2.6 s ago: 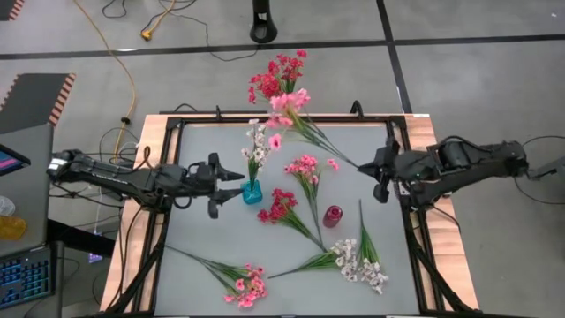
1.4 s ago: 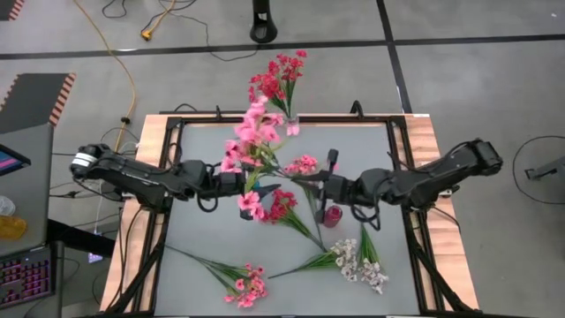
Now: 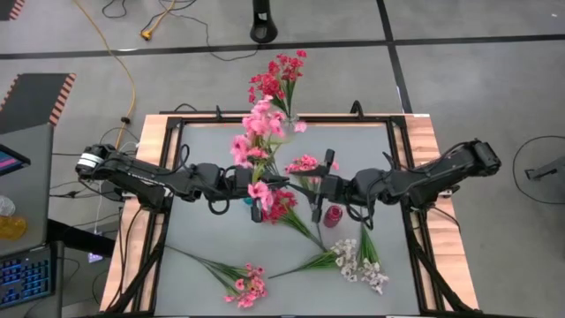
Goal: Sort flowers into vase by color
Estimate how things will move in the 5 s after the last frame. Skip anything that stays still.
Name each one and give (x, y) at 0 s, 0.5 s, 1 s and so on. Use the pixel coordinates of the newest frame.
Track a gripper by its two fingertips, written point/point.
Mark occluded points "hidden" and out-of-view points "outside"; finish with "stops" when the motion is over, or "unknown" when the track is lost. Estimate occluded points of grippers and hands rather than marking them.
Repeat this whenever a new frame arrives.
pink flower bunch: (260, 152) (304, 163) (304, 164) (303, 164) (304, 164) (313, 166) (332, 165) (335, 170) (324, 179) (320, 182) (310, 189)
robot's left gripper: (289, 181)/(289, 181) (288, 189)/(289, 189) (287, 190)/(287, 191) (287, 192)/(287, 192) (287, 191)/(287, 192) (284, 186)/(284, 195) (266, 186)/(267, 195) stops
robot's right gripper: (289, 183)/(292, 171) (295, 177)/(299, 161) (286, 185)/(288, 170) (281, 181)/(283, 166) (281, 181)/(281, 176) (292, 177)/(292, 177) (319, 180)/(319, 180) (329, 190)/(329, 190) (325, 198)/(325, 198) stops

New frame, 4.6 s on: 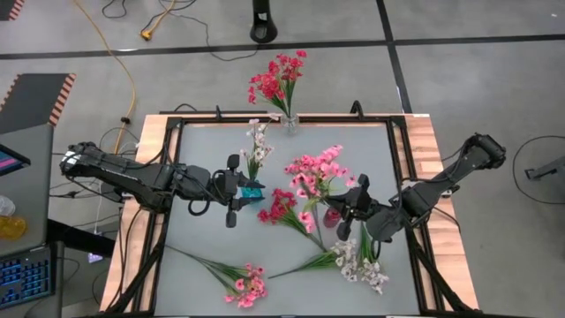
pink flower bunch: (320, 183) (310, 187) (309, 181) (310, 179) (314, 184) (317, 187) (319, 188) (320, 188) (320, 188) (318, 192) (318, 196)
robot's left gripper: (265, 188)/(265, 197) (265, 188)/(265, 197) (265, 188)/(265, 198) (270, 194)/(270, 203) (292, 182)/(294, 191) (311, 193)/(312, 202) (297, 199)/(298, 208) (275, 202)/(275, 211) (251, 197)/(252, 205) (247, 200)/(248, 208) (247, 199)/(248, 208)
robot's right gripper: (325, 198)/(326, 196) (324, 201)/(327, 193) (335, 199)/(340, 186) (342, 195)/(347, 181) (340, 196)/(345, 183) (338, 197)/(343, 184) (339, 197)/(344, 184) (340, 190)/(346, 178) (344, 182)/(352, 175) (336, 182)/(345, 176) (320, 183)/(328, 180)

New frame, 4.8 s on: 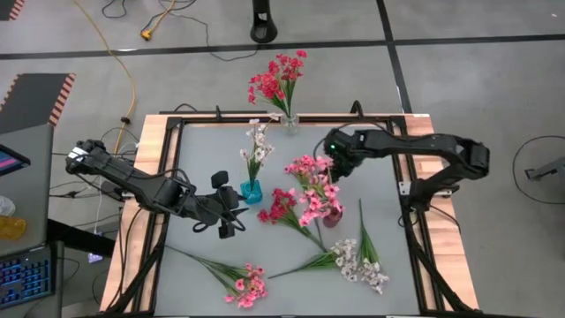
pink flower bunch: (308, 179) (308, 179) (308, 179) (308, 179) (309, 182) (315, 168) (339, 133) (360, 111) (363, 120) (362, 132) (360, 143)
robot's right gripper: (324, 182)/(332, 177) (312, 191)/(320, 187) (307, 193)/(315, 189) (309, 193)/(314, 191) (312, 191)/(312, 190) (312, 171)/(313, 171) (333, 141)/(334, 141) (359, 126)/(360, 126) (366, 137)/(366, 137) (357, 151)/(357, 150) (353, 161)/(353, 161)

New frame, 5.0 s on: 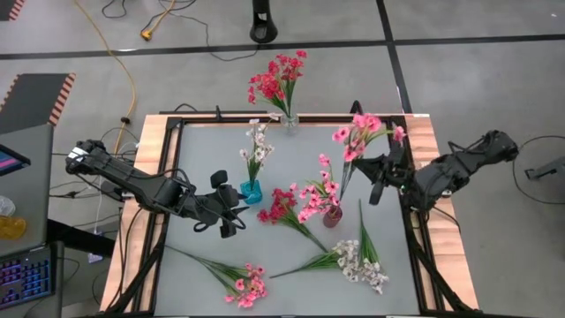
pink flower bunch: (360, 143) (349, 162) (346, 172) (343, 177) stops
robot's left gripper: (247, 198)/(249, 206) (247, 198)/(249, 206) (247, 198)/(249, 206) (247, 198)/(249, 206) (247, 198)/(249, 207) (247, 206)/(248, 214) (229, 240)/(227, 247) (220, 247)/(216, 262) (219, 257)/(213, 271) (218, 262)/(213, 277) (219, 262)/(218, 269)
robot's right gripper: (353, 161)/(353, 161) (343, 177)/(344, 176) (340, 190)/(341, 188) (340, 191)/(341, 186) (345, 209)/(346, 194) (353, 217)/(354, 203) (354, 219)/(355, 206) (354, 219)/(355, 206) (353, 219)/(355, 206) (353, 219)/(355, 206) (349, 223)/(351, 209)

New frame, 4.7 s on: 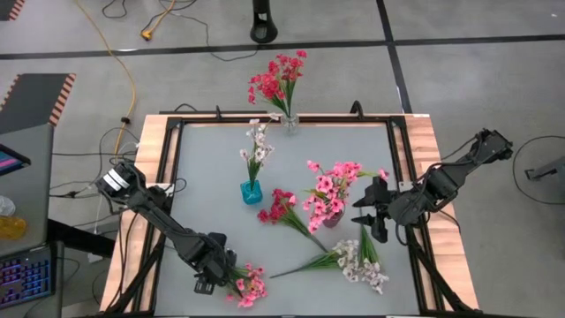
pink flower bunch: (235, 279) (240, 272) (252, 267) (273, 239) (281, 232) (284, 221) (279, 219) (281, 217) (289, 216) (298, 220) (308, 225)
robot's left gripper: (219, 261)/(215, 275) (219, 265)/(219, 266) (228, 265)/(228, 265) (251, 238)/(251, 238) (273, 238)/(273, 238) (279, 230)/(279, 230) (280, 233)/(280, 233) (281, 231)/(281, 231) (292, 233)/(292, 233) (305, 239)/(305, 239) (313, 243)/(313, 243)
robot's right gripper: (352, 220)/(354, 206) (348, 224)/(350, 210) (346, 225)/(348, 211) (345, 225)/(347, 211) (340, 232)/(341, 218) (336, 249)/(333, 232) (319, 256)/(315, 236) (304, 244)/(302, 225) (305, 243)/(304, 224) (304, 243)/(303, 224) (305, 243)/(305, 229)

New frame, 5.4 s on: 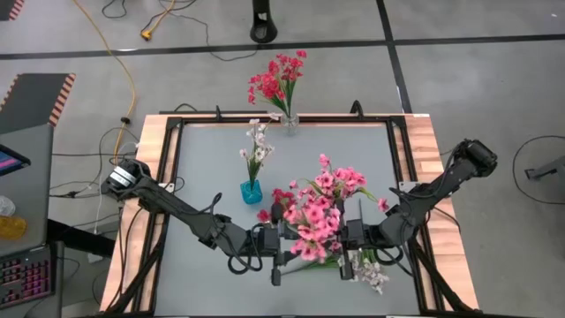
pink flower bunch: (315, 229) (347, 234) (355, 231) (339, 216) (337, 209) (344, 209) (351, 209) (356, 208) (353, 206) (348, 201) (342, 196)
robot's left gripper: (312, 241)/(313, 250) (298, 240)/(297, 253) stops
robot's right gripper: (307, 240)/(307, 238) (336, 236)/(336, 234) (346, 220)/(346, 218) (337, 210)/(338, 209) (335, 208)/(336, 206) (337, 207)/(337, 205) (345, 204)/(346, 202) (349, 204)/(350, 202) (346, 207)/(347, 205) (343, 202)/(344, 200) (338, 199)/(339, 198)

